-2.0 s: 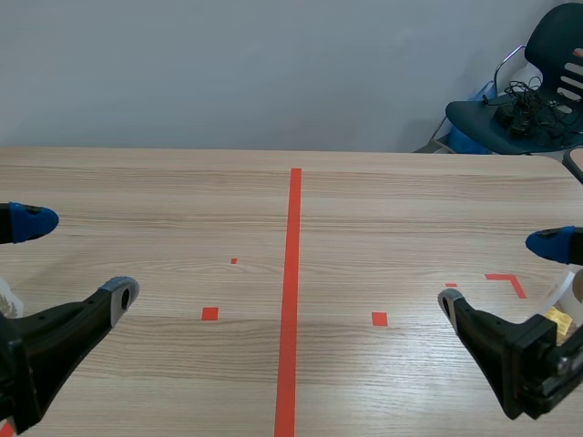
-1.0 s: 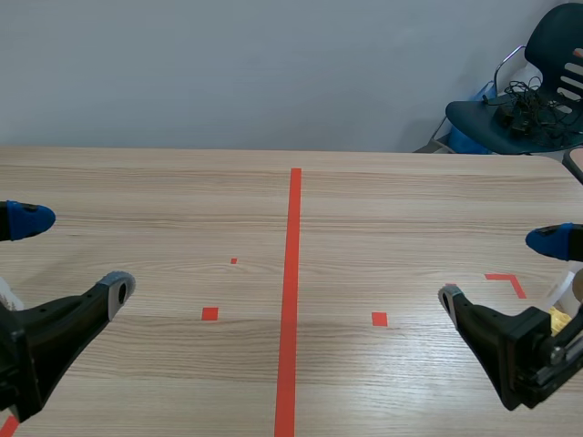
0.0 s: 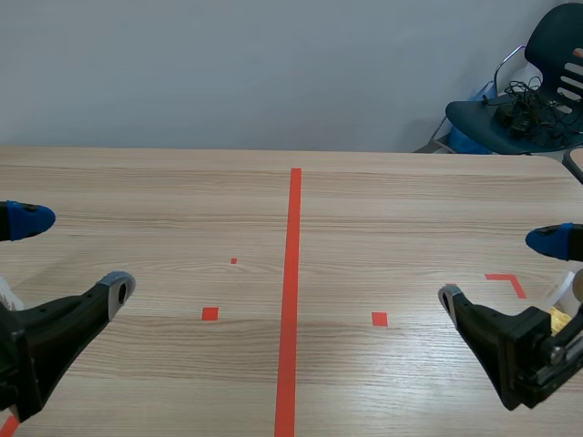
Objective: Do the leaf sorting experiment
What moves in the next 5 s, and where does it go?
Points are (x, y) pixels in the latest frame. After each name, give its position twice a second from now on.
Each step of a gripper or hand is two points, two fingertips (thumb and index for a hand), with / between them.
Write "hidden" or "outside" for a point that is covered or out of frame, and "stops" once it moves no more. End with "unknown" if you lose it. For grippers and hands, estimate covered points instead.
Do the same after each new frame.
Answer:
white card with fern leaf: hidden (259, 324) (261, 318) (261, 318) (261, 318) (261, 320) (219, 319) (111, 309) (25, 302) (25, 307) (25, 312)
human hand: outside (229, 328)/(295, 337) (198, 361)/(277, 351) outside outside outside outside outside outside outside outside
robot's left gripper: (52, 229)/(120, 283) (52, 229)/(120, 283) (52, 229)/(120, 283) (97, 294)/(155, 343) (220, 324)/(267, 376) (260, 311)/(284, 336) (270, 321)/(271, 323) (108, 281)/(110, 282) (29, 298)/(31, 297) outside/(38, 286) outside/(56, 162)

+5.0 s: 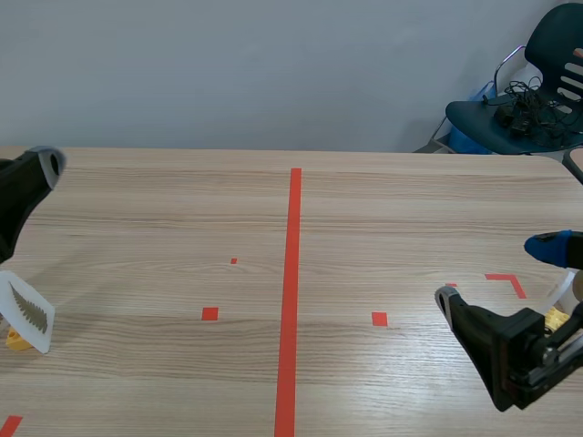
tall white card with narrow leaf: hidden hidden hidden (265, 288) (262, 289) (260, 290) (358, 277) (457, 263) (536, 255) (540, 267) (542, 271)
white card with round brown leaves: (562, 296) (562, 296) (562, 296) (562, 296) (562, 296) (562, 296) (562, 296) (562, 296) (564, 298) (573, 306) (577, 310)
robot's left gripper: outside/(56, 162) (56, 166)/(114, 209) (99, 213)/(155, 267) (88, 243)/(141, 287) (88, 243)/(141, 287) (86, 236)/(140, 279) stops
robot's right gripper: (456, 281)/(540, 239) (456, 281)/(540, 239) (456, 281)/(540, 239) (357, 277)/(427, 225) (254, 320)/(312, 273) (266, 298)/(276, 289) (328, 232)/(333, 229) (514, 235)/(521, 233) (538, 263)/(545, 263) (548, 263)/(573, 263) outside

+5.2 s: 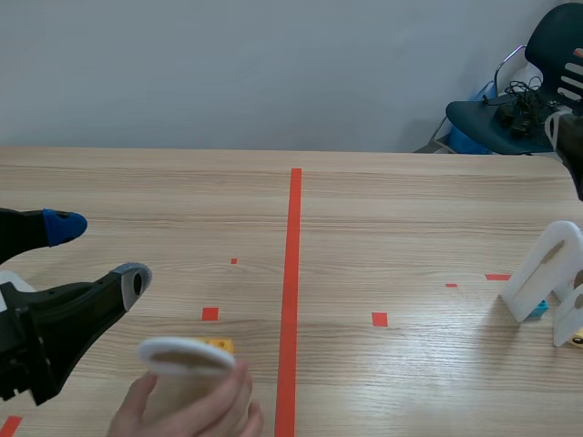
white card with ginkgo leaf: (188, 359) (256, 274) (256, 274) (256, 274) (256, 274) (257, 274) (306, 268) (414, 269) (495, 291) (500, 310) (500, 310)
white card with green lobed leaf: hidden hidden hidden hidden hidden hidden hidden hidden hidden (128, 429) (192, 402)
human hand: (150, 374)/(242, 363) (219, 294)/(302, 296) outside outside outside outside outside outside outside outside outside
robot's left gripper: (86, 233)/(139, 276) (86, 233)/(139, 276) (86, 219)/(140, 261) stops
robot's right gripper: (569, 116)/outside (516, 202)/outside (433, 222)/(521, 178) (300, 282)/(369, 239) (244, 272)/(307, 240) (259, 274)/(274, 266) (297, 243)/(302, 241) (454, 280)/(461, 279) (503, 289)/(509, 289) (511, 293)/(545, 293) (498, 184)/(574, 176)

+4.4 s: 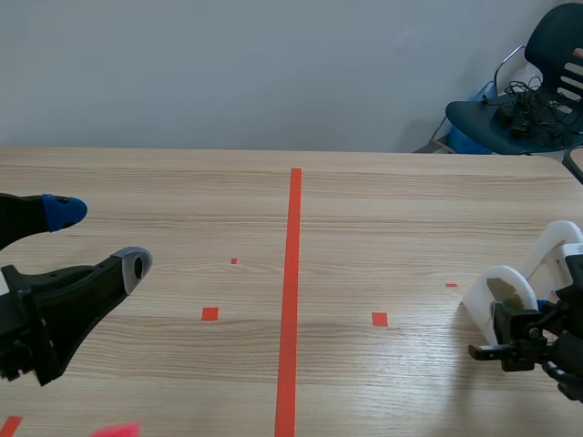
white card with fern leaf: (25, 312) (25, 312) (25, 312) (25, 312) (25, 312) (25, 312) (25, 312) (25, 312) (25, 312) (18, 314) (12, 316)
white card with green lobed leaf: (115, 434) (179, 408) (244, 381) (309, 354) (309, 354) (309, 354) (309, 354) (306, 341) (285, 306) (178, 308) (71, 310)
robot's left gripper: (86, 218)/(140, 261) (86, 218)/(140, 261) (86, 218)/(140, 261) (86, 219)/(140, 262) (176, 306)/(221, 378) (252, 335)/(289, 405) (293, 329)/(318, 362) (299, 337)/(303, 341) (279, 306)/(280, 307) (74, 273)/(75, 273) (38, 306)/(42, 306)
robot's right gripper: (507, 301)/(531, 300) (500, 212)/(560, 207) (466, 187)/(562, 156) (455, 245)/(551, 197) (456, 241)/(551, 193) stops

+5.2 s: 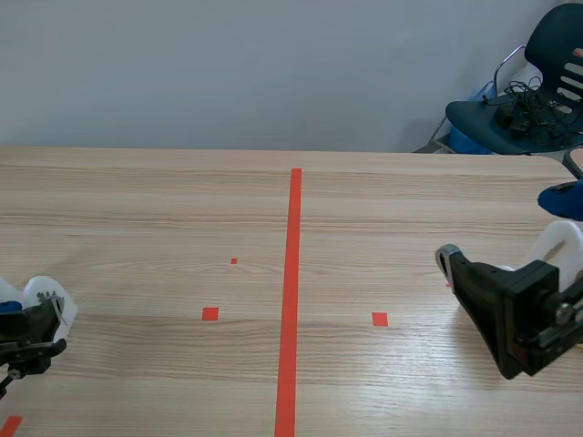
white card with ginkgo leaf: (500, 310) (500, 310) (500, 310) (500, 310) (500, 310) (500, 310) (500, 310) (500, 310) (500, 310) (506, 310) (513, 310)
white card with maple leaf: hidden hidden (245, 330) (258, 339) (258, 339) (259, 335) (261, 327) (309, 318) (424, 309) (479, 316) (483, 324)
human hand: outside outside (210, 330)/(275, 311) outside outside outside outside outside outside (247, 320)/(309, 310) (207, 374)/(251, 363)
robot's left gripper: (27, 307)/(57, 304) (42, 179)/(102, 207) (84, 206)/(145, 250) (94, 219)/(153, 266) stops
robot's right gripper: (458, 239)/(554, 192) (458, 231)/(555, 184) (459, 225)/(556, 179) (458, 230)/(554, 184) (370, 303)/(442, 259) (256, 348)/(315, 294) (252, 343)/(264, 330) (326, 276)/(331, 271) (470, 283)/(476, 280) (479, 311)/(497, 307) (480, 235)/(537, 223)

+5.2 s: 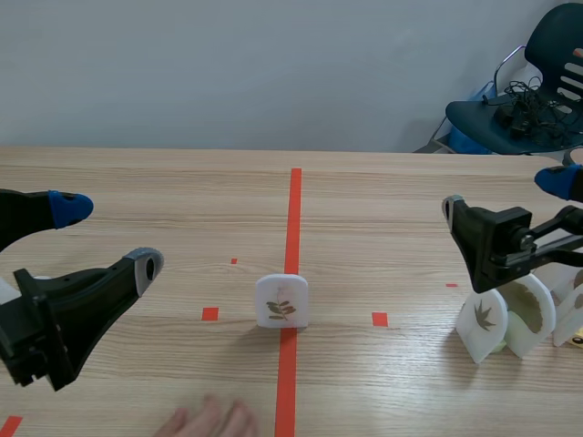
white card with green lobed leaf: (50, 312) (50, 312) (50, 312) (50, 312) (50, 312) (39, 314) (19, 316) (10, 317) stops
white card with leafy sprig: (282, 301) (282, 301) (282, 301) (282, 309) (252, 264) (181, 269) (83, 308) (44, 324) stops
human hand: (181, 411)/(213, 399) outside outside outside outside outside outside outside outside (14, 379)/(57, 371) (12, 375)/(61, 363)
robot's left gripper: (93, 216)/(152, 262) (103, 238)/(159, 290) (219, 295)/(263, 350) (287, 307)/(308, 334) (286, 308)/(286, 309) (128, 268)/(129, 268) (46, 312)/(47, 312) (30, 277)/(66, 275) outside/(28, 227) outside/(45, 222) outside/(58, 238)
robot's right gripper: (463, 194)/(549, 173) (474, 220)/(568, 192) (502, 215)/outside (502, 221)/outside (502, 221)/outside (502, 221)/outside (502, 221)/outside (502, 221)/outside (503, 219)/outside stops

